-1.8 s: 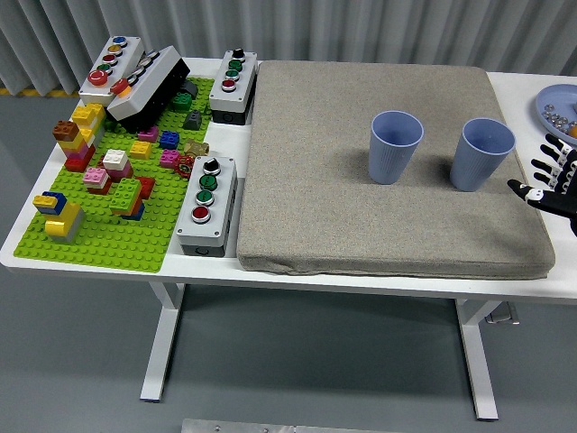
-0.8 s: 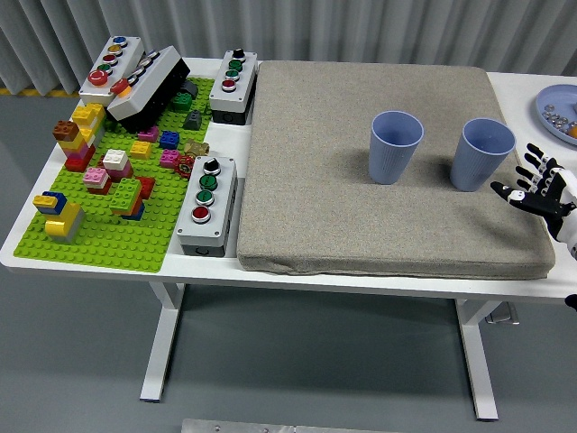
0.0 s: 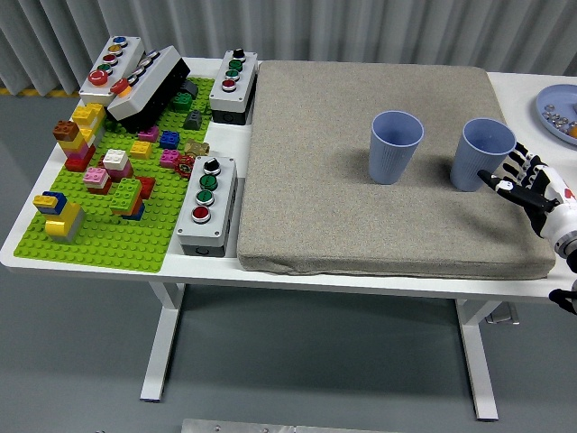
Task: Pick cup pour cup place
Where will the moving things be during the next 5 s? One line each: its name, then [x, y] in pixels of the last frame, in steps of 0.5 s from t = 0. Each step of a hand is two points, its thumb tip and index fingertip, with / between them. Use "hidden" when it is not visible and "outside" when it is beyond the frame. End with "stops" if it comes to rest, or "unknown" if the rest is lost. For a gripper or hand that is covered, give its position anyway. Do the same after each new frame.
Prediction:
right robot hand: [479, 172]/[514, 143] [474, 169]/[509, 143] [467, 163]/[503, 145] [464, 158]/[503, 141] [463, 151]/[503, 135] stops

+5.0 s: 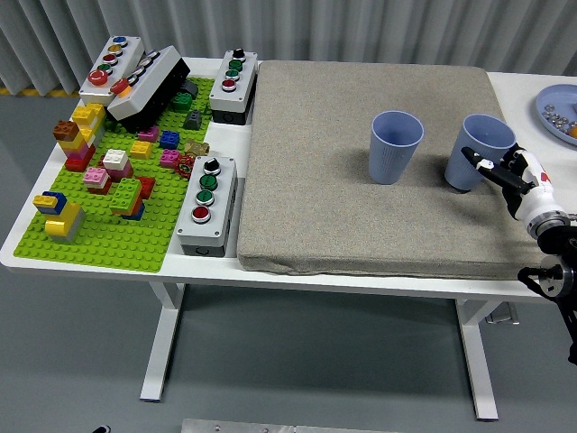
smooth blue cup: [479, 152] [476, 142] [466, 123] [455, 106] [447, 99] stops
right robot hand: [463, 150]/[502, 134] [458, 143]/[499, 124] [444, 133]/[490, 100] [433, 126]/[475, 81] [427, 126]/[458, 72] [424, 129]/[444, 70] [424, 131]/[439, 70] [427, 129]/[438, 69] [429, 130]/[436, 71] stops

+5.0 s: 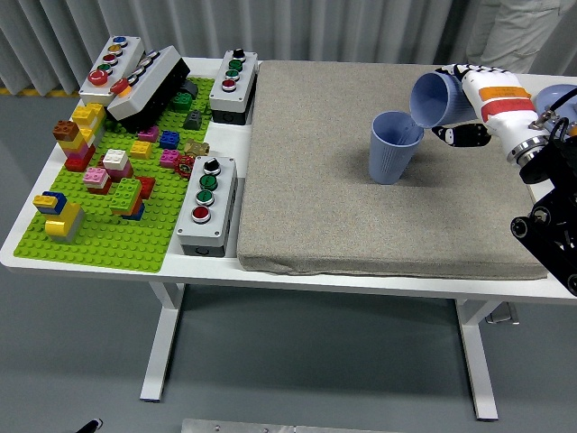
smooth blue cup: [444, 99] [445, 97] [444, 97] [440, 99] [437, 97] [435, 97] [435, 97] [443, 92] [471, 90] [489, 110] [488, 134]
right robot hand: [433, 129]/[435, 70] [434, 126]/[434, 68] [433, 126]/[433, 68] [430, 128]/[428, 70] [428, 125]/[424, 67] [428, 125]/[421, 68] [428, 125]/[421, 68] [429, 121]/[442, 63] [450, 106]/[488, 66] [464, 119]/[515, 92] [464, 141]/[515, 117]

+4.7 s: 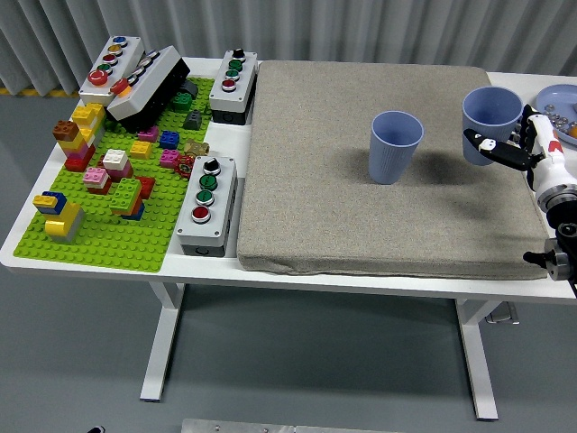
smooth blue cup: [490, 124] [487, 141] [485, 153] [482, 157] [481, 158] [484, 157] [486, 157] [490, 158] stops
right robot hand: [465, 133]/[518, 106] [463, 147]/[514, 124] [462, 157]/[513, 137] [458, 163]/[508, 142] [456, 165]/[506, 140] [459, 168]/[507, 140] [460, 172]/[507, 143] [469, 174]/[518, 144] [497, 183]/[535, 145] [538, 166]/[569, 126] outside

